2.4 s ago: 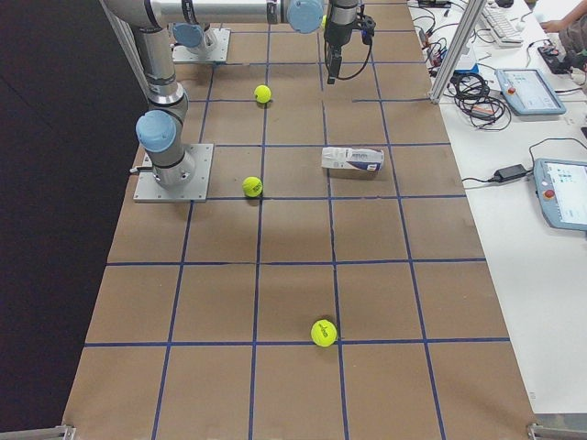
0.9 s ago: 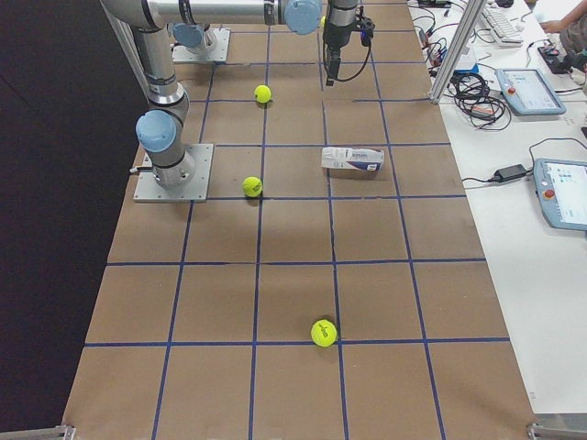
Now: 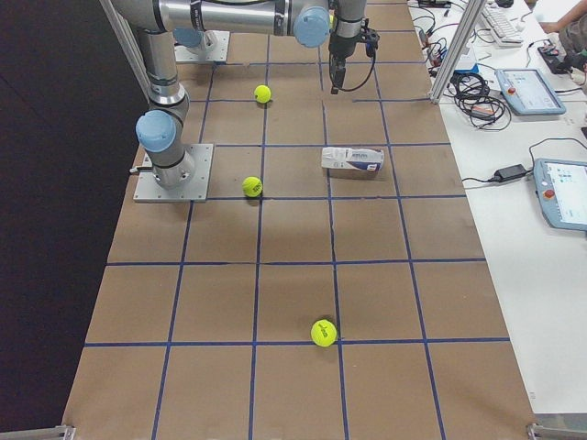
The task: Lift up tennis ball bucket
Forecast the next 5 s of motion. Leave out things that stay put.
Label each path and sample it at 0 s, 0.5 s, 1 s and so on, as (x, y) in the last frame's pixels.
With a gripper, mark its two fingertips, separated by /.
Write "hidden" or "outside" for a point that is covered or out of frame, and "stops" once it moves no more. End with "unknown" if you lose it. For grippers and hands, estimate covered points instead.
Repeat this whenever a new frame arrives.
white tennis ball can: (352, 159) (352, 159) (352, 159) (352, 159) (352, 159) (352, 159) (352, 158) (353, 148) (352, 122) (351, 94) (355, 87)
robot's right gripper: (337, 83)/(338, 102) (342, 111)/(343, 129) (346, 127)/(349, 146) (350, 135)/(353, 154) (352, 141)/(357, 160) (351, 149)/(355, 168) (350, 152)/(354, 169) (351, 146)/(355, 160) (348, 104)/(357, 116) (345, 85)/(360, 92) (348, 82)/(365, 84)

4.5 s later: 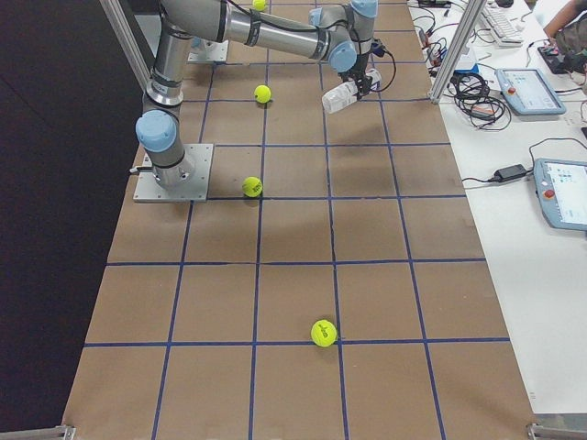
robot's left gripper: outside outside outside outside outside outside outside (337, 2)/(340, 10) (358, 37)/(362, 42) (356, 65)/(362, 65) (354, 76)/(359, 75)
robot's right gripper: (345, 84)/(360, 91) (349, 82)/(366, 83) (351, 87)/(368, 86) (350, 92)/(367, 91) (347, 92)/(364, 90) (344, 89)/(365, 86) (356, 74)/(378, 71) (359, 69)/(382, 76) (343, 70)/(357, 88) (333, 75)/(337, 94) (335, 77)/(337, 95)

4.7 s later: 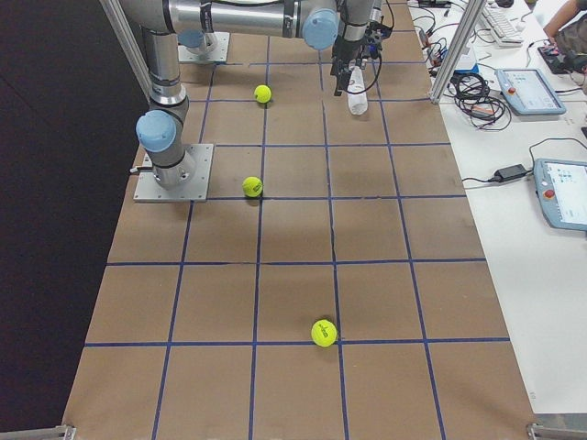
white tennis ball can: (356, 91) (356, 91) (356, 86) (356, 72) (357, 62) (358, 51) (359, 54) (359, 60) stops
robot's left gripper: (354, 71)/(360, 70) (355, 77)/(359, 76) (359, 73)/(359, 73) (362, 55)/(362, 55) (361, 39)/(361, 39) (362, 35)/(362, 36) (360, 44)/(360, 45) (358, 52)/(358, 53) (361, 47)/(358, 52) (361, 17)/(356, 30) outside/(338, 7)

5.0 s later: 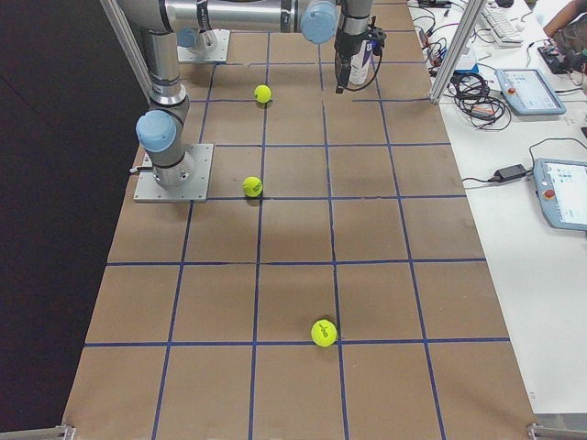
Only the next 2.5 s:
robot's left gripper: outside/(340, 8) outside/(321, 2) outside outside stops

